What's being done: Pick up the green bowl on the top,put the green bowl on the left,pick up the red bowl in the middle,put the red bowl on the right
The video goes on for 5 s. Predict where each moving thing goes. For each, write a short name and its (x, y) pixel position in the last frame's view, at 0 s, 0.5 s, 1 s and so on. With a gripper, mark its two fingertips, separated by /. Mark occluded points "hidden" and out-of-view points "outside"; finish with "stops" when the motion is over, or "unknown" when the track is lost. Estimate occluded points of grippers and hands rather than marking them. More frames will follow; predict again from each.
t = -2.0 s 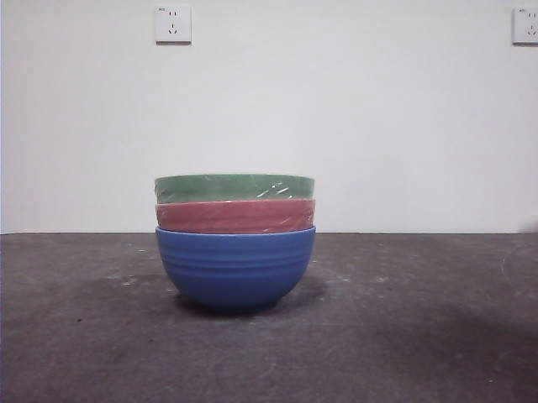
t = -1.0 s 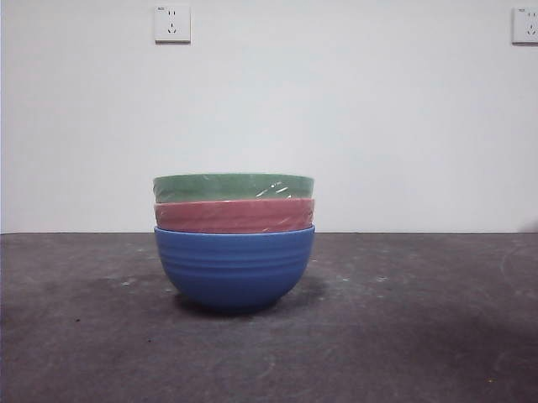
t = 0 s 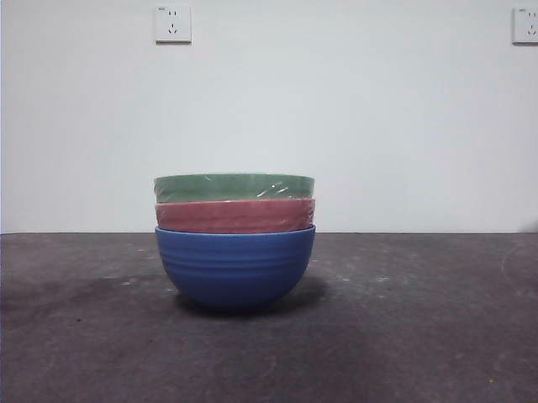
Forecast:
green bowl: (234, 218) (234, 218) (234, 218) (234, 218) (234, 218) (234, 218) (229, 180) (127, 67) (58, 214) (44, 287) (44, 287)
left gripper: outside (71, 24)/(66, 26) (174, 67)/(158, 83) (235, 143)/(218, 157) (231, 172)/(222, 176) (234, 188)/(227, 187) (242, 155)/(235, 153) outside (72, 218)/(65, 212) (82, 257)/(72, 249) (82, 40)/(35, 55)
right gripper: outside (502, 4)/(528, 29) (500, 4)/(526, 29) (499, 4)/(526, 30) (500, 6)/(527, 31) (500, 6)/(527, 31) (500, 6)/(527, 31) (500, 6)/(526, 31) (499, 7)/(526, 33) (467, 2)/(493, 31) (300, 13)/(335, 50)

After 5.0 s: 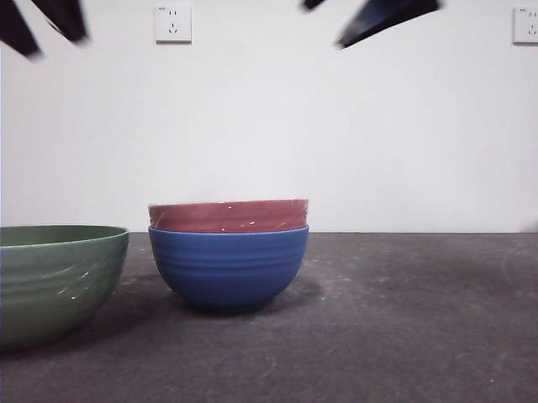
red bowl: (229, 242) (229, 242) (230, 242) (288, 204) (433, 108) (425, 223) (407, 278) stops
right gripper: (306, 7)/(340, 44) (164, 162)/(200, 173) (178, 220)/(198, 215) (242, 181)/(249, 177) (381, 85)/(389, 81) (355, 190)/(363, 183) (302, 194)/(346, 196) outside (494, 19)/(500, 19) (502, 52)/(506, 53) (507, 66)/(511, 67)

